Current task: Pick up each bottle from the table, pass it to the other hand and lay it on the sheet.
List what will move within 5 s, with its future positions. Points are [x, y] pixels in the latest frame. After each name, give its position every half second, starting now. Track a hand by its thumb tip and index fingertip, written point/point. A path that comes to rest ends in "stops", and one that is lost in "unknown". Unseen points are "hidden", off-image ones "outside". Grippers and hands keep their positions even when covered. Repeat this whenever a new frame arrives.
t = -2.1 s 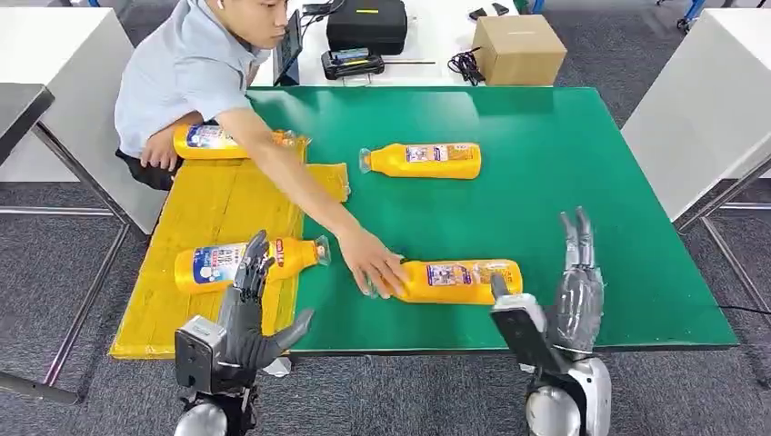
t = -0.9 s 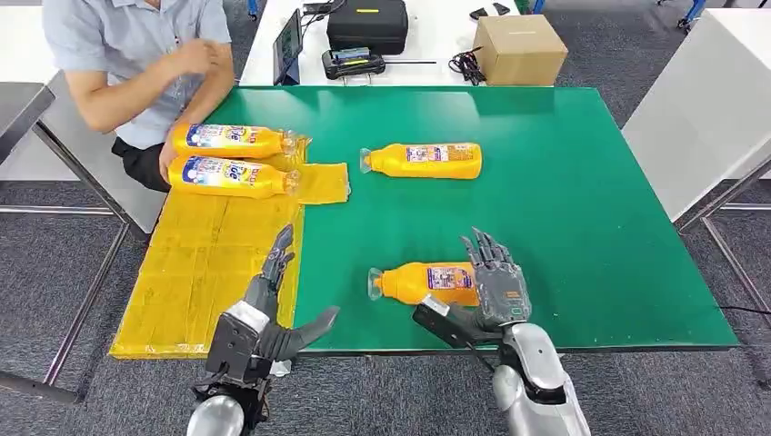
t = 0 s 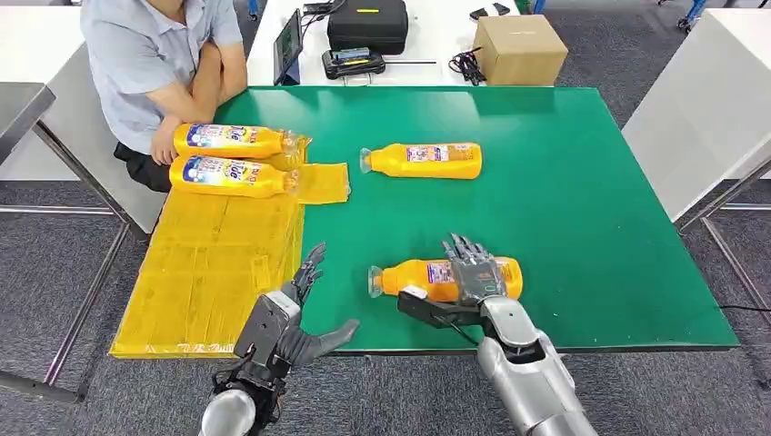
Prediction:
orange detergent bottle: [448, 279] [448, 276] [448, 276] [448, 277] [450, 276] [456, 273] [435, 269] [398, 263] [364, 269] [344, 272] [333, 273]
left robot hand: [357, 322]/[323, 243] [357, 324]/[324, 247] [357, 326]/[324, 248] [357, 329]/[324, 249] [358, 331]/[326, 250] [362, 333]/[333, 252] [359, 324]/[329, 247] [351, 307]/[320, 237] [346, 293]/[304, 231] [351, 284]/[314, 216] [354, 285]/[321, 214]
right robot hand: [434, 303]/[443, 242] [429, 301]/[435, 241] [440, 302]/[446, 245] [451, 303]/[457, 248] [463, 303]/[470, 252] [475, 302]/[485, 255] [457, 305]/[470, 256] [419, 311]/[435, 256] [388, 323]/[400, 264] [369, 326]/[380, 267] [360, 329]/[369, 268]

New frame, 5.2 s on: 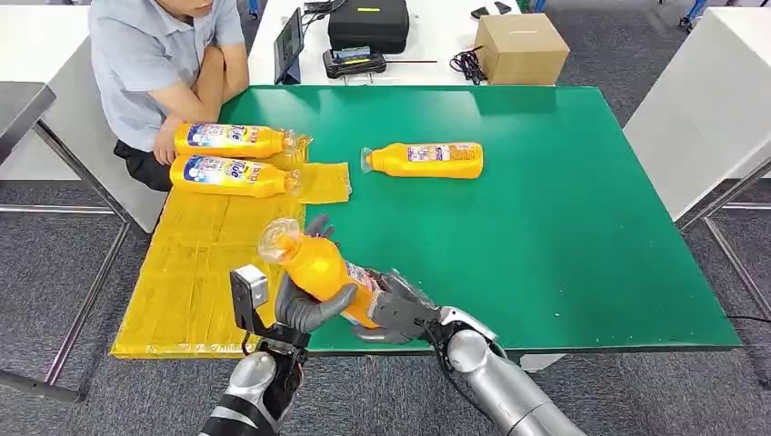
orange detergent bottle: [329, 273] [323, 270] [320, 267] [322, 270] [325, 272] [324, 272] [323, 272] [322, 272] [319, 271] [316, 268] [309, 258]
left robot hand: [355, 287]/[323, 216] [352, 289]/[324, 216] [349, 287]/[331, 220] [354, 289]/[324, 213] [357, 292]/[328, 220] [357, 292]/[328, 223] [355, 291]/[327, 225] [353, 289]/[324, 228] [350, 285]/[320, 233] [344, 281]/[313, 236] [327, 277]/[298, 231]

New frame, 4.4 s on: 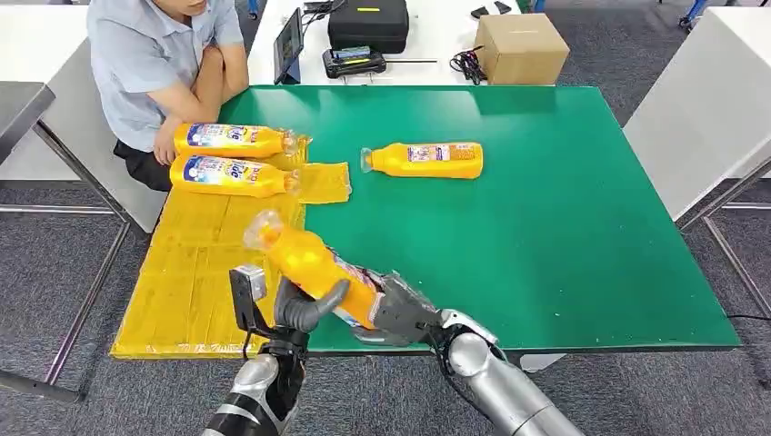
orange detergent bottle: [317, 270] [310, 260] [304, 251] [293, 248] [274, 255] [239, 271] [240, 268] [245, 261] stops
left robot hand: [347, 282]/[316, 237] [330, 278]/[301, 232] [314, 274]/[287, 226] [302, 273]/[280, 222] [289, 278]/[274, 224] [263, 290]/[253, 240] [266, 287]/[258, 233] [269, 281]/[265, 225] [268, 278]/[265, 225] [280, 287]/[277, 228] [301, 290]/[303, 224]
right robot hand: [354, 332]/[363, 269] [355, 330]/[360, 259] [355, 328]/[357, 250] [356, 328]/[353, 248] [358, 326]/[349, 249] [356, 321]/[348, 240] [356, 321]/[346, 240] [357, 318]/[347, 238] [357, 317]/[348, 237] [358, 319]/[348, 240] [359, 323]/[349, 243]

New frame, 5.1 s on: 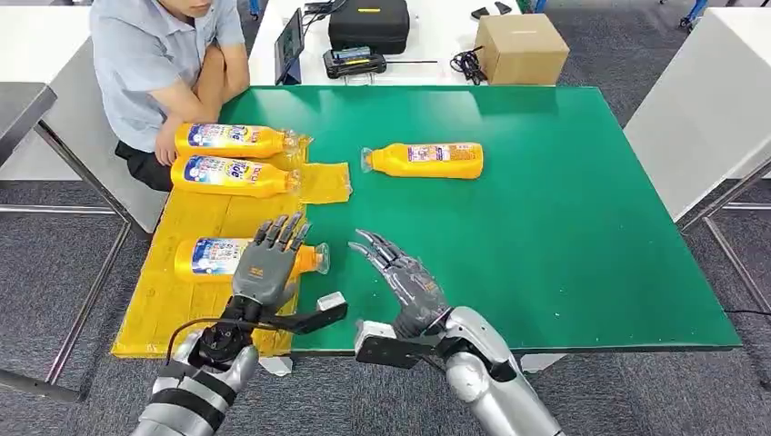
orange detergent bottle: [249, 259] [249, 259] [249, 259] [247, 255] [238, 238] [228, 220] stops
orange detergent bottle: [424, 160] [430, 189] [436, 217] [441, 243] [440, 258] [439, 274] stops
left robot hand: [306, 290]/[308, 223] [312, 293]/[293, 218] [318, 296]/[277, 212] [319, 298]/[259, 210] [298, 292]/[230, 216] [276, 287]/[200, 223] [275, 285]/[200, 223] [283, 285]/[213, 222] [295, 289]/[231, 222] [298, 291]/[236, 223] [302, 293]/[242, 226]
right robot hand: [359, 324]/[349, 243] [395, 303]/[410, 226] [430, 282]/[472, 209] [459, 267]/[517, 198] [461, 279]/[502, 212] [463, 290]/[487, 226] [455, 298]/[473, 231] [446, 303]/[460, 237] [438, 309]/[447, 243] [440, 304]/[453, 238] [445, 302]/[459, 237]
human hand on the left: outside outside outside [392, 231]/[381, 248] [331, 219]/[322, 238] [269, 207]/[262, 227] [192, 101]/[194, 118] [165, 87]/[163, 99] [195, 118]/[189, 127] [192, 122]/[186, 131] [178, 130]/[175, 142]
human hand on the right: [176, 149]/[170, 165] [175, 151]/[169, 166] [175, 152]/[168, 168] [175, 152]/[168, 168] [177, 149]/[170, 164] [178, 145]/[172, 161] [177, 148]/[170, 167] [179, 142]/[171, 161] [198, 118]/[189, 134] outside outside

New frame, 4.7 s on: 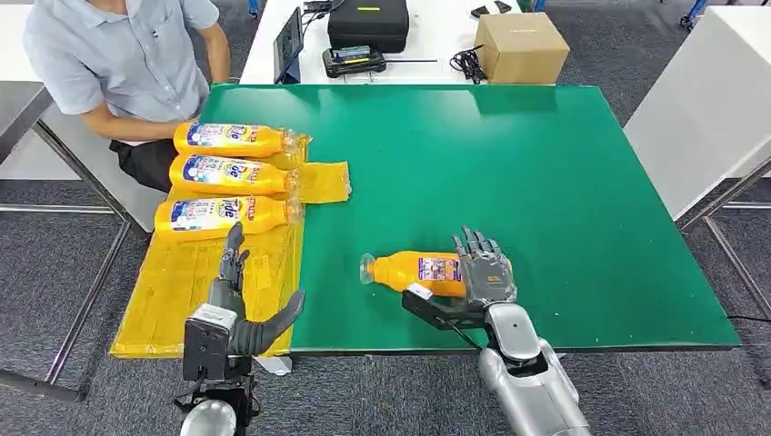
orange detergent bottle: [438, 273] [438, 272] [438, 271] [445, 264] [455, 252] [408, 255] [367, 265] [320, 273] [308, 272] [300, 268] [292, 262]
left robot hand: [300, 291]/[239, 224] [303, 294]/[244, 227] [306, 297]/[249, 230] [308, 293]/[252, 228] [308, 284]/[255, 222] [322, 294]/[287, 240] [345, 303]/[308, 249] [348, 295]/[321, 239] [342, 289]/[316, 238] [330, 283]/[303, 240] [322, 281]/[276, 242]
right robot hand: [441, 302]/[455, 236] [447, 302]/[461, 238] [453, 301]/[466, 240] [465, 298]/[476, 242] [481, 293]/[489, 245] [434, 301]/[440, 249] [400, 312]/[400, 254] [363, 322]/[360, 261] [344, 326]/[346, 264] [337, 339]/[339, 265] [346, 360]/[348, 287]
human hand on the left: [190, 124]/[186, 133] [170, 135]/[168, 148] [149, 145]/[150, 163] [116, 167]/[113, 184] [73, 198]/[63, 208] [95, 189]/[87, 199] [100, 179]/[92, 189] [105, 177]/[93, 187] [97, 172]/[92, 188] [99, 174]/[96, 191] [105, 176]/[100, 189]

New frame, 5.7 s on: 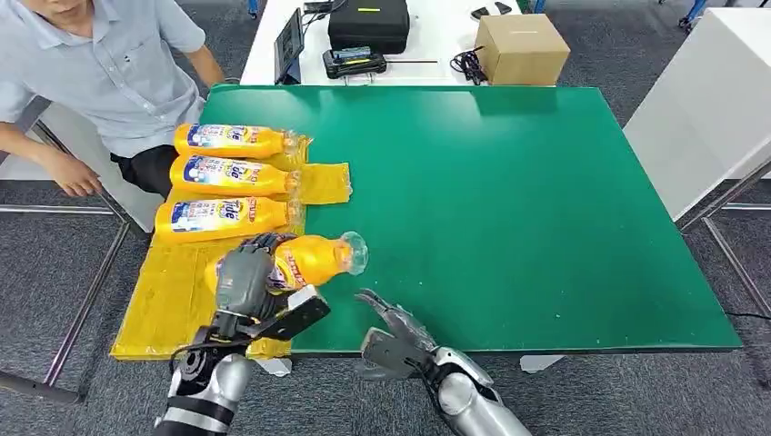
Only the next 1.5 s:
orange detergent bottle: [286, 264] [280, 260] [274, 257] [269, 253]
left robot hand: [295, 295]/[279, 236] [292, 287]/[282, 234] [288, 279]/[285, 232] [284, 271]/[288, 230]

